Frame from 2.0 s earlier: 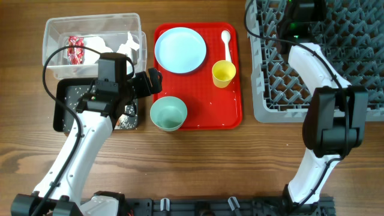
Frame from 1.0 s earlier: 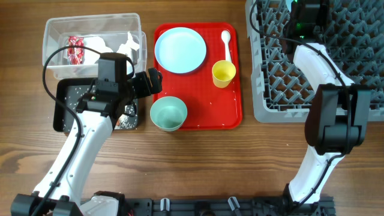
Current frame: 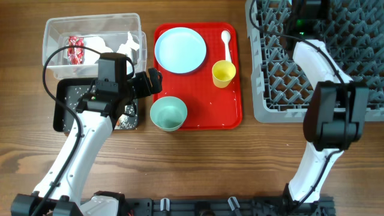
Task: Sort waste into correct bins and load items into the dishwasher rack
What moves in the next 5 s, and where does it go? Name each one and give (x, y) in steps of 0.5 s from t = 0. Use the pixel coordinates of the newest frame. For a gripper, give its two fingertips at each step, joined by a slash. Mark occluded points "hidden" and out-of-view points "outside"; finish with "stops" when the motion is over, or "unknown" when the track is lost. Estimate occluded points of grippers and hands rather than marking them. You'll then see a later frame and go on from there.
light blue bowl: (299, 0) hidden hidden hidden (288, 9) hidden hidden hidden (281, 15) stops
mint green bowl: (169, 113) (169, 113) (169, 113) (169, 113) (169, 113) (169, 113) (169, 113) (169, 113) (187, 100) (282, 33) (315, 15)
robot's left gripper: (134, 82)/(161, 76) (134, 82)/(161, 76) (134, 82)/(161, 76) (134, 82)/(161, 76) (134, 82)/(161, 76) (134, 82)/(161, 76) (134, 82)/(161, 76) (70, 71)/(98, 55) stops
robot's right gripper: outside outside outside outside (281, 1)/outside (262, 2)/(297, 0) (194, 79)/(216, 74) (179, 113)/(197, 109) (186, 115)/(186, 115) (245, 41)/(246, 41) (343, 16)/(343, 16)

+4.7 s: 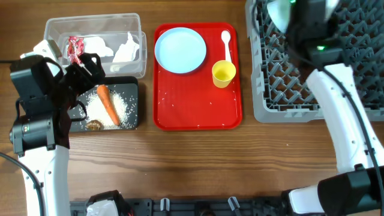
mint green bowl: (319, 6) (312, 22) (305, 38) (287, 56) (283, 59) stops
yellow cup: (224, 74) (224, 74) (224, 74) (224, 74) (224, 74) (224, 74) (224, 74) (223, 72) (215, 64) (194, 53) (193, 54)
robot's left gripper: (70, 73)/(97, 56) (70, 73)/(97, 57) (70, 73)/(97, 57) (70, 73)/(97, 57) (70, 73)/(97, 57) (69, 71)/(96, 54) (172, 47)/(196, 48) (209, 69)/(221, 72) (202, 55)/(202, 55) (192, 55)/(192, 55) (191, 54)/(191, 54)
robot's right gripper: (327, 9)/(328, 9) (329, 24)/(330, 24) (309, 33)/(309, 33) (253, 40)/(281, 33) (211, 62)/(234, 57) (219, 51)/(241, 49) (262, 31)/(284, 34) (276, 29)/(300, 33) (261, 36)/(284, 35) (206, 60)/(204, 46) (197, 60)/(199, 50)

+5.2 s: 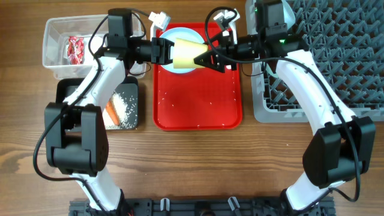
yellow cup: (190, 54) (227, 63) (265, 72) (282, 90) (275, 98) stops
light blue plate: (180, 50) (180, 50) (180, 50) (180, 50) (180, 50) (188, 44) (206, 30) (224, 17) (275, 11) (342, 17) (343, 24)
robot's left gripper: (192, 54)/(192, 54) (188, 52)/(187, 52) (175, 42)/(186, 40) (175, 42)/(186, 40) (175, 42)/(186, 40) (138, 37)/(156, 27) (105, 46)/(131, 33) stops
robot's right gripper: (195, 61)/(197, 50) (230, 49)/(235, 44) (269, 76)/(287, 78) (281, 92)/(301, 95) (258, 51)/(286, 54) (204, 44)/(223, 44) (201, 58)/(206, 57) (225, 51)/(226, 51) outside outside (375, 19)/(375, 19)

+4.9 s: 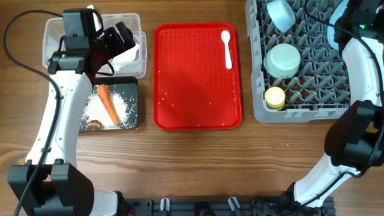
light blue plate: (344, 23) (339, 28) stops
white plastic spoon: (227, 49) (227, 49) (227, 49) (227, 49) (227, 56) (227, 60) (199, 41) (199, 41) (197, 48) stops
robot's right gripper: (381, 16)/(381, 16) (338, 13)/(368, 15) (219, 25)/(239, 19) (217, 53)/(231, 50) (226, 63)/(230, 63) (227, 63)/(230, 63) (267, 34)/(272, 33) (194, 37)/(211, 31) (194, 41)/(211, 35) (199, 47)/(214, 38) (192, 57)/(203, 48)

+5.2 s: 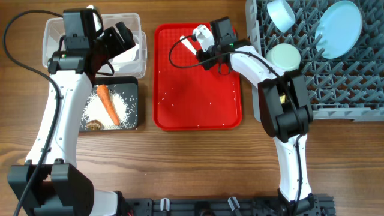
white plastic spoon: (194, 51) (197, 63) (200, 75) (201, 82) (206, 83) (211, 86) (216, 86) (220, 84) (211, 86) (184, 96) (182, 100)
robot's right gripper: (198, 58)/(201, 56) (207, 73)/(208, 72) (204, 84)/(217, 77) (197, 87)/(205, 82) (208, 85)/(209, 84) (208, 89)/(209, 89) (199, 76)/(213, 69) (211, 75)/(213, 75) (208, 73)/(208, 73) (207, 75)/(207, 74) (201, 92)/(213, 83)

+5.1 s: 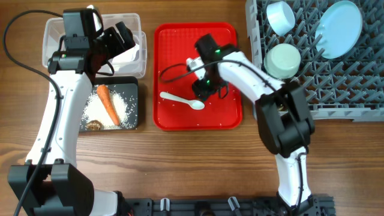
white plastic spoon: (183, 100) (183, 100) (194, 87) (233, 58) (315, 64) (302, 82) stops
robot's left gripper: (104, 47)/(131, 33) (104, 47)/(131, 33) (104, 47)/(131, 33) (104, 47)/(131, 33) (104, 47)/(131, 33) (104, 47)/(131, 33) (104, 47)/(131, 33) (104, 47)/(131, 33) (104, 47)/(131, 33) (89, 87)/(117, 77) (100, 116)/(129, 113)
robot's right gripper: (196, 101)/(209, 90) (188, 105)/(195, 96) (197, 96)/(198, 95) (253, 47)/(253, 46) (306, 67)/(320, 69) (293, 49)/(325, 58) (291, 48)/(329, 45) (271, 112)/(302, 108) stops

